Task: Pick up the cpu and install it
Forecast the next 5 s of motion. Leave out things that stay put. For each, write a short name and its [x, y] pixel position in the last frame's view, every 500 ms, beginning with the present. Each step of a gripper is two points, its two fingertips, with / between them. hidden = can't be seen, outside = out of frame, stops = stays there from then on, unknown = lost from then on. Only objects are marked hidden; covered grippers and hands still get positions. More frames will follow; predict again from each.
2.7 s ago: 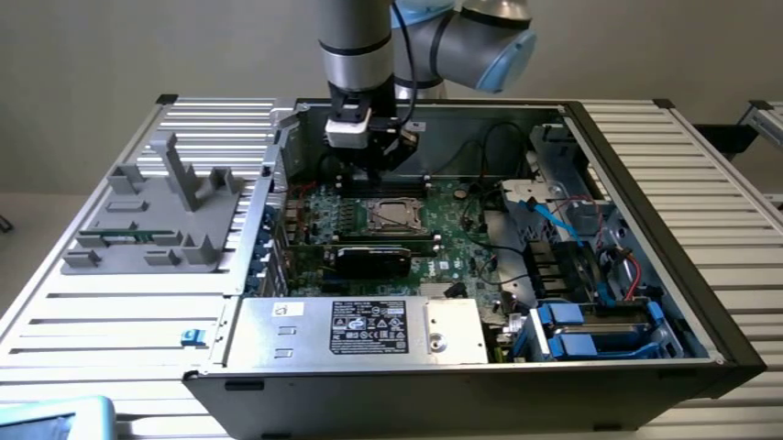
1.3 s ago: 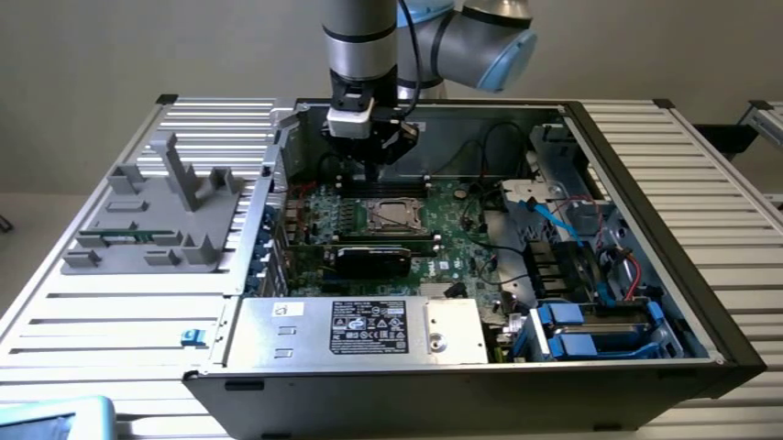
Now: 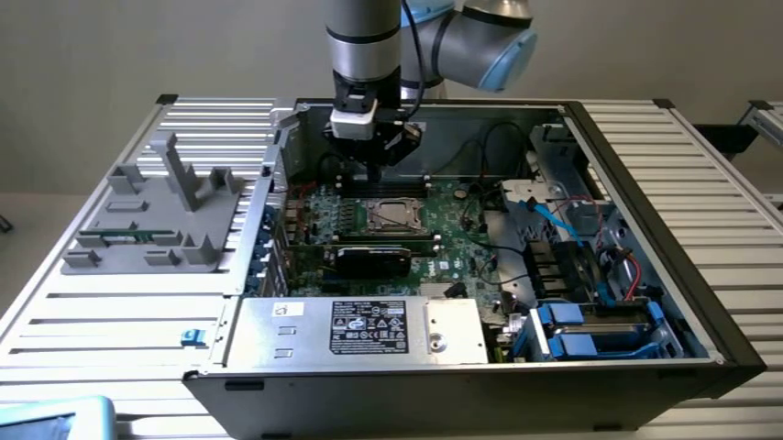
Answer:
gripper: [374, 180]/[375, 180] [377, 181]/[378, 181] [376, 181]/[377, 181] [376, 184]/[377, 184] [376, 190]/[377, 190] [375, 194]/[376, 195] [375, 197]/[376, 198] [376, 199]/[377, 199] [376, 202]/[377, 202] [377, 206]/[378, 206] [377, 210]/[378, 210]

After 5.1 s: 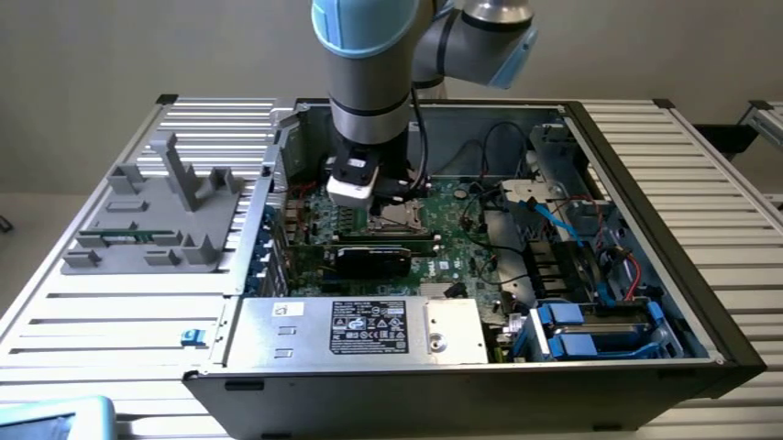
gripper: [377, 211]/[378, 211] [375, 214]/[376, 214] [372, 217]/[373, 217] [369, 219]/[370, 219] [367, 219]/[368, 220] stops

